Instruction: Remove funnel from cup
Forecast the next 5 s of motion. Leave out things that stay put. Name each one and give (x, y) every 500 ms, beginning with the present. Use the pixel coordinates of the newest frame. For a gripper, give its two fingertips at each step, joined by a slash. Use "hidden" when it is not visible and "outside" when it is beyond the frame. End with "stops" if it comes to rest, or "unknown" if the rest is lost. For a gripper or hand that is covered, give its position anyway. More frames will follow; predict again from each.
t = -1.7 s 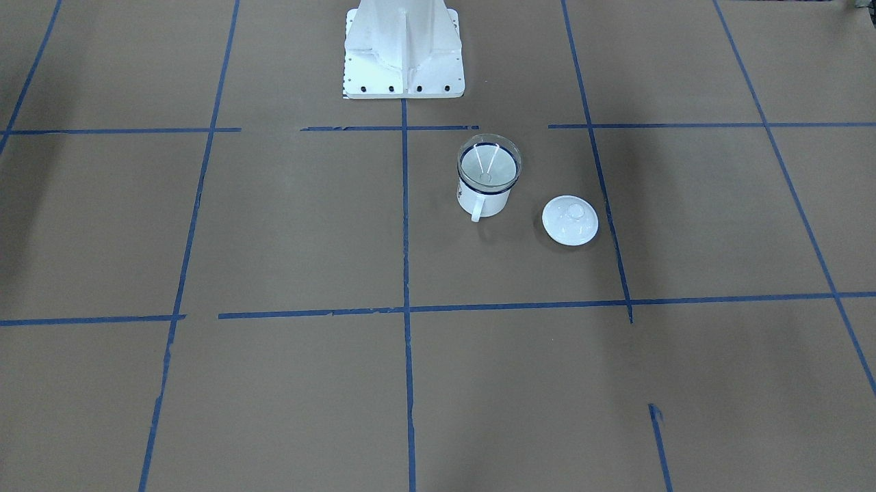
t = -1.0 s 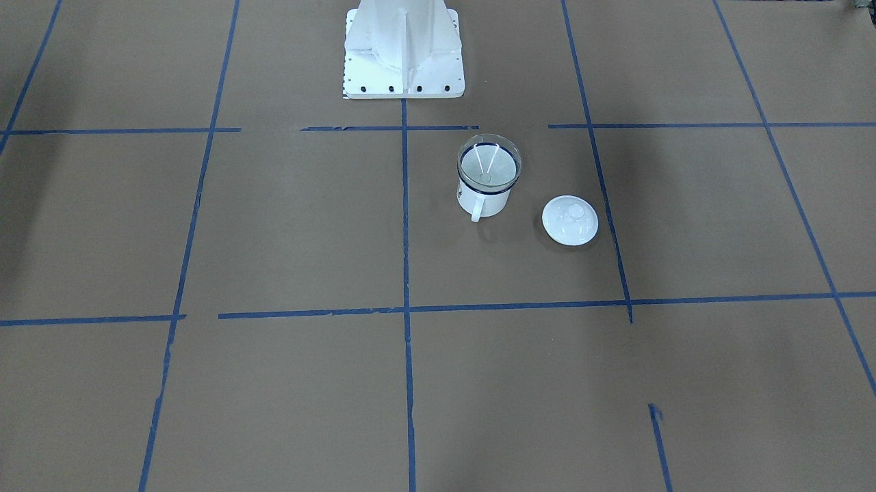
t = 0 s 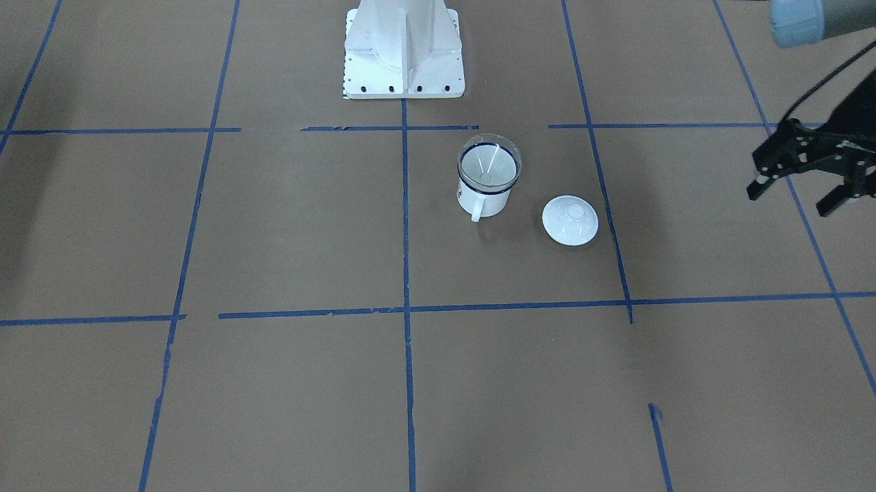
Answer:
clear plastic funnel: (489, 167) (489, 167) (489, 167) (489, 167) (489, 167) (489, 167) (489, 167) (489, 167) (489, 167) (493, 160) (500, 149)
robot's left gripper: (820, 213)/(755, 198) (644, 177)/(583, 161) (527, 153)/(470, 140) (488, 145)/(433, 133) (471, 135)/(416, 126) (458, 139)/(405, 135) (480, 147)/(431, 146) (485, 153)/(439, 152) (476, 165)/(439, 164) (472, 163)/(460, 162) (469, 152)/(467, 152)

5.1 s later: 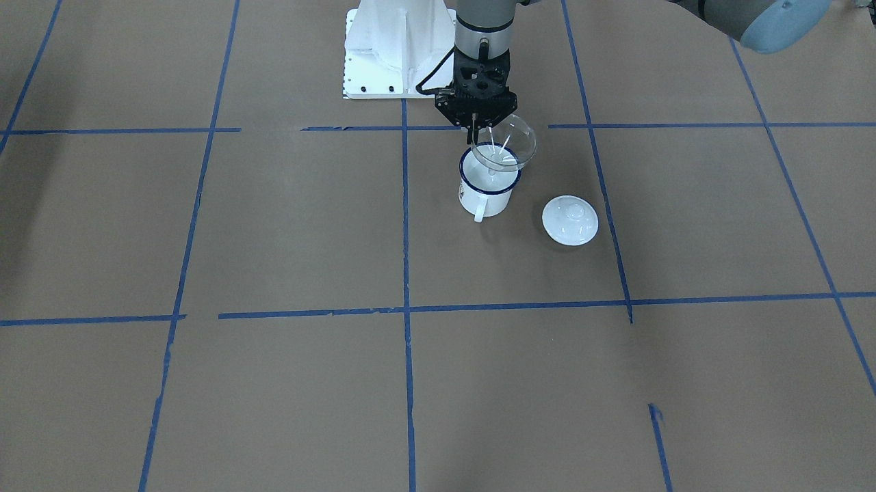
clear plastic funnel: (502, 146) (521, 193) (540, 241) (557, 285) (567, 319) (574, 343) (570, 341) stops
robot's left gripper: (472, 145)/(470, 145) (504, 144)/(502, 144) (512, 198)/(510, 198) (551, 318)/(550, 319) (595, 356)/(594, 356) (570, 340)/(570, 341) (567, 342)/(566, 343) (572, 340)/(570, 348) (573, 315)/(556, 330) (578, 258)/(544, 271) (588, 232)/(545, 241)

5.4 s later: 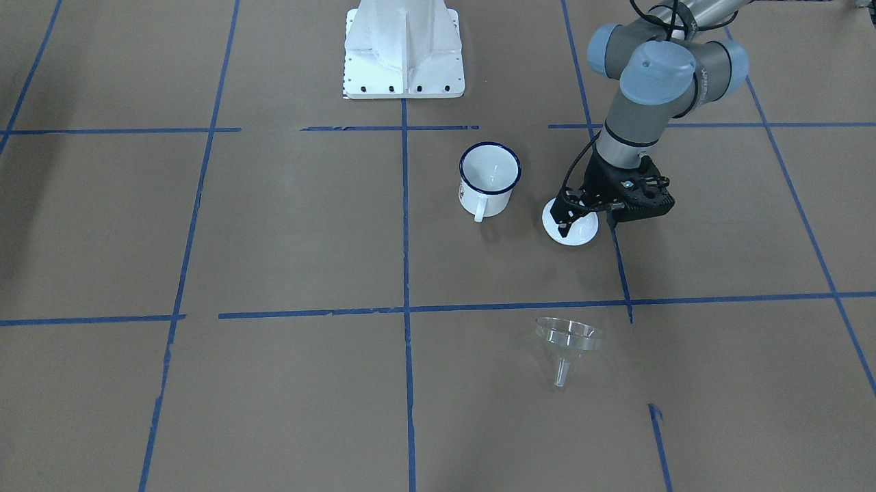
white round lid: (569, 220) (569, 220) (569, 220) (569, 220) (569, 219) (568, 219) (566, 212) (554, 171) (536, 153) (514, 159) (491, 164)
robot's left gripper: (608, 228)/(563, 236) (614, 225)/(571, 233) (601, 219)/(561, 226) (589, 215)/(555, 220) (582, 215)/(561, 218) (582, 213)/(566, 216) (588, 200)/(570, 202) (589, 158)/(570, 162) (538, 133)/(518, 137) (506, 146)/(487, 151) (506, 155)/(488, 159)

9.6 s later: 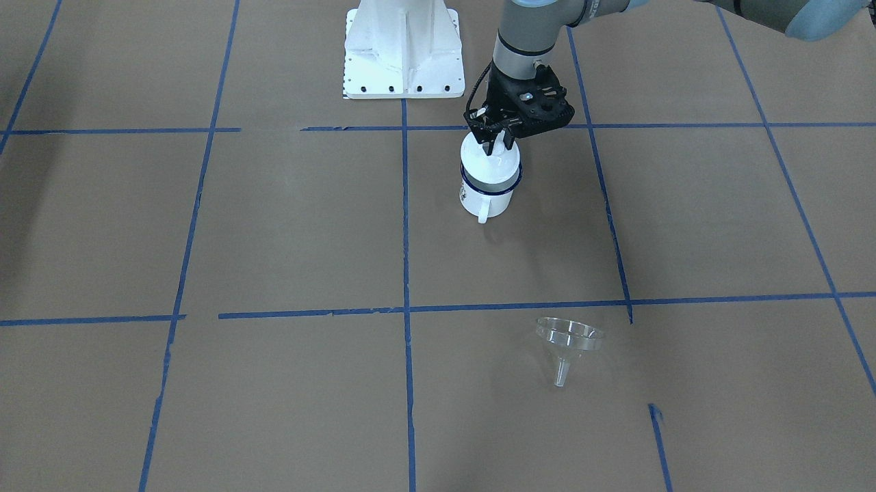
robot's left gripper: (505, 150)/(488, 154) (506, 151)/(489, 156) (507, 153)/(490, 157) (507, 153)/(490, 158) (506, 153)/(489, 158) (522, 152)/(480, 164) (527, 152)/(482, 166) (512, 151)/(466, 165) (484, 166)/(439, 180) (473, 171)/(428, 184) (468, 167)/(424, 180)

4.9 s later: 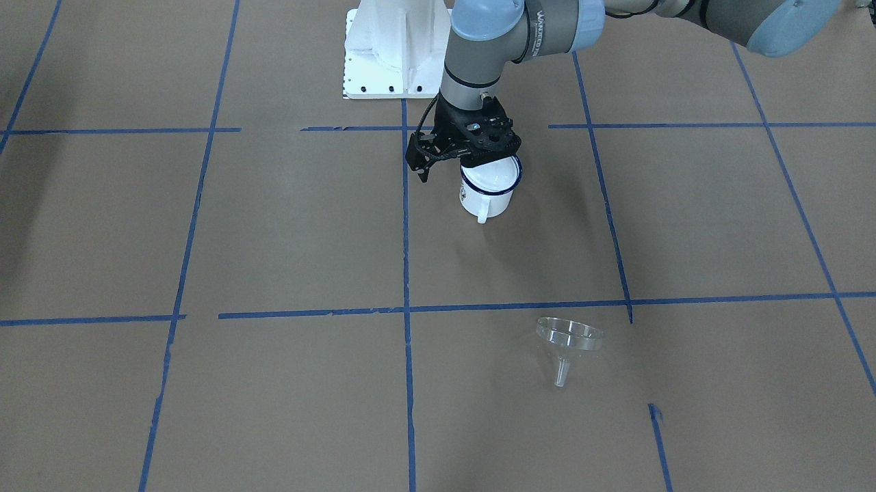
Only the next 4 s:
robot's left gripper: (469, 168)/(424, 180) (467, 169)/(423, 182) (466, 171)/(422, 183) (466, 164)/(421, 176) (522, 178)/(470, 177) (660, 243)/(601, 242) (871, 255)/(806, 250) outside outside

